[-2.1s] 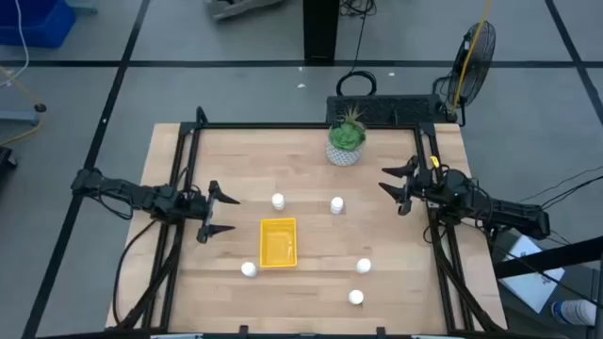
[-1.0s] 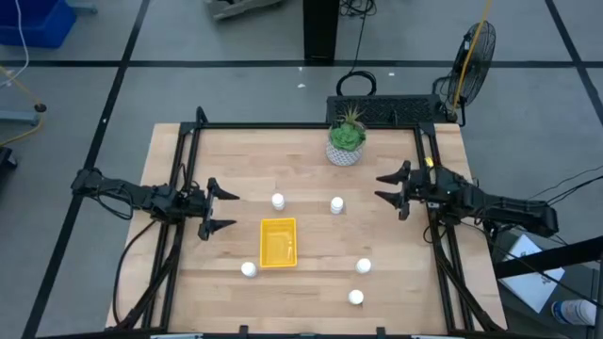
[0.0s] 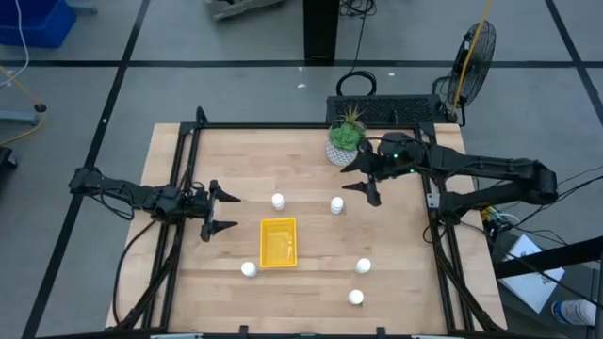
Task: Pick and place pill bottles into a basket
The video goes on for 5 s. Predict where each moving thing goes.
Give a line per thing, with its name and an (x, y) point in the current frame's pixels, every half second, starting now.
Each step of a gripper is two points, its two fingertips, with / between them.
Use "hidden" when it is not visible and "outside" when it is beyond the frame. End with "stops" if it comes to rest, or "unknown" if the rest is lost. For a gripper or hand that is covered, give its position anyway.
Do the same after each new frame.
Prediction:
robot's right gripper: (342, 186)/(341, 171) (335, 201)/(334, 187) (342, 196)/(342, 183) (336, 199)/(336, 187) (333, 204)/(332, 189) (332, 205)/(331, 190) (333, 206)/(334, 190) (333, 210)/(333, 195) stops

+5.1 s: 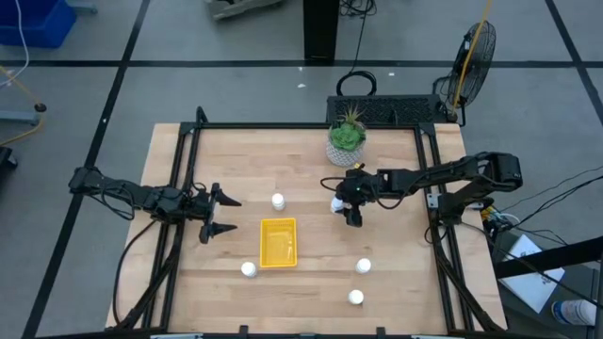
white pill bottle: (337, 204) (333, 206) (328, 208) (321, 211) (309, 216) (300, 221) (291, 219) (287, 221) (286, 225) (286, 228) (286, 230)
robot's right gripper: (335, 211)/(335, 196) (333, 209)/(333, 196) (330, 207)/(330, 199) (316, 216)/(315, 207) (308, 216)/(306, 206) (299, 224)/(296, 214) (288, 219)/(285, 209) (285, 221)/(283, 212) (283, 227)/(280, 218) (283, 230)/(280, 221) (284, 234)/(281, 225)

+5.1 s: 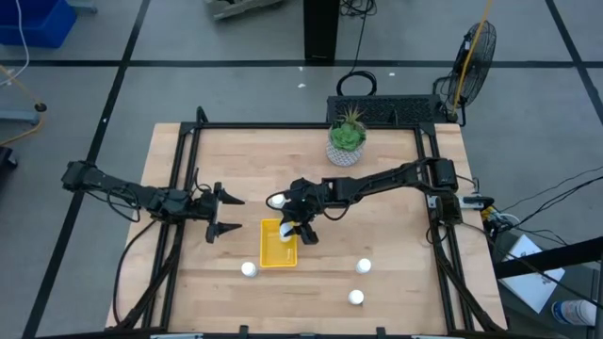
robot's left gripper: (244, 204)/(242, 226) (244, 204)/(242, 226) (244, 204)/(242, 226) (244, 204)/(242, 226) (244, 206)/(241, 228) (243, 200)/(243, 222) (243, 201)/(243, 222) (243, 197)/(244, 218) (243, 184)/(247, 207) (264, 182)/(263, 205) (267, 166)/(267, 188)
robot's right gripper: (284, 234)/(281, 225) (286, 235)/(282, 226) (288, 234)/(284, 225) (288, 233)/(284, 223) (283, 232)/(277, 219) (293, 213)/(290, 198) (336, 207)/(335, 192) (359, 214)/(357, 201) (362, 218)/(361, 206) (363, 220)/(361, 208) (365, 228)/(362, 215)

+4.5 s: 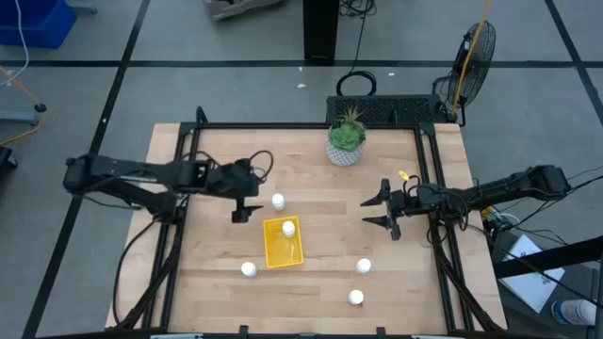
white pill bottle: (278, 202) (278, 202) (278, 202) (278, 202) (278, 202) (278, 202) (278, 202) (278, 202) (281, 200) (282, 208) (278, 220)
robot's left gripper: (264, 182)/(263, 205) (267, 166)/(267, 188) (272, 176)/(272, 196) (276, 185)/(274, 206) (278, 188)/(277, 208) (279, 189)/(278, 209) (279, 194)/(278, 204) (279, 195)/(279, 205) (282, 193)/(281, 202) (284, 202)/(283, 213) (279, 214)/(278, 225)

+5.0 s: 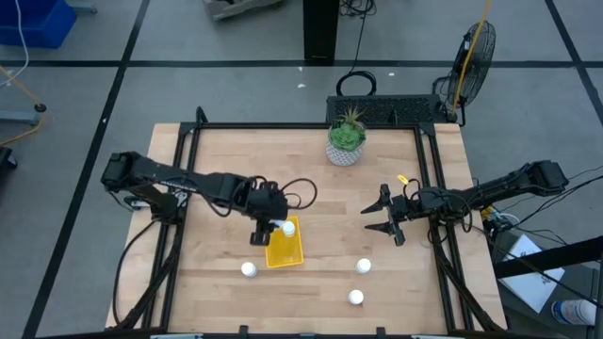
robot's left gripper: (279, 214)/(278, 225) (276, 217)/(275, 228) (276, 219)/(275, 230) (276, 224)/(275, 234) (275, 221)/(274, 232) (275, 217)/(274, 230) (275, 217)/(274, 225) (267, 234)/(265, 242) (250, 236)/(247, 244) (241, 231)/(238, 239) (242, 233)/(238, 241)

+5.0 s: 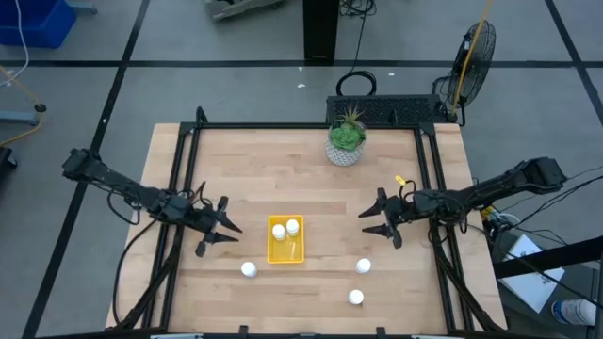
white pill bottle: (249, 269) (249, 269) (249, 269) (249, 269) (249, 269) (249, 269) (249, 269) (250, 269) (250, 270) (256, 261) (264, 250)
robot's left gripper: (242, 233)/(238, 241) (240, 232)/(238, 240) (245, 247)/(241, 257) (248, 256)/(243, 270) (247, 258)/(242, 272) (249, 259)/(243, 275) (253, 259)/(246, 279) (253, 260)/(246, 278) (251, 264)/(246, 277) (255, 264)/(252, 274) (264, 249)/(260, 261)

